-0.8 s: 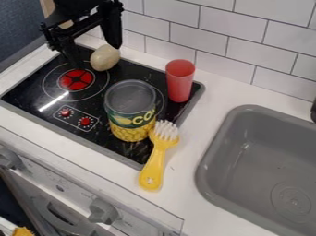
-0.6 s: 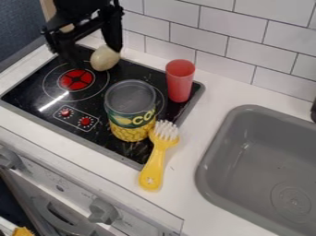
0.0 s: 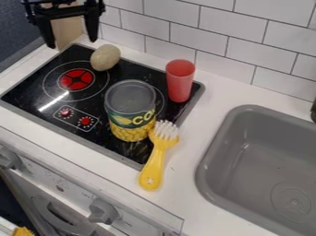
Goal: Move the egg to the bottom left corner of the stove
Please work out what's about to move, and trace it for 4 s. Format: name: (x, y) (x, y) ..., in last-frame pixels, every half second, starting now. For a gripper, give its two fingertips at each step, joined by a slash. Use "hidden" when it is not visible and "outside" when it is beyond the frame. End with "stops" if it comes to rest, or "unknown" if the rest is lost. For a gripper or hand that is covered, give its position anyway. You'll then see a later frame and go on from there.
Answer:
beige oval egg: (105, 58) (105, 58) (104, 57) (102, 57) (101, 57) (78, 46) (42, 49) (18, 80) (19, 87)
black robot gripper: (53, 48)/(93, 41) (65, 51)/(100, 54) (80, 57)/(111, 62) (87, 62)/(115, 67) (87, 63)/(114, 67) (62, 55)/(94, 55) (25, 63)/(61, 57) (1, 95)/(37, 88) (3, 101)/(39, 96)

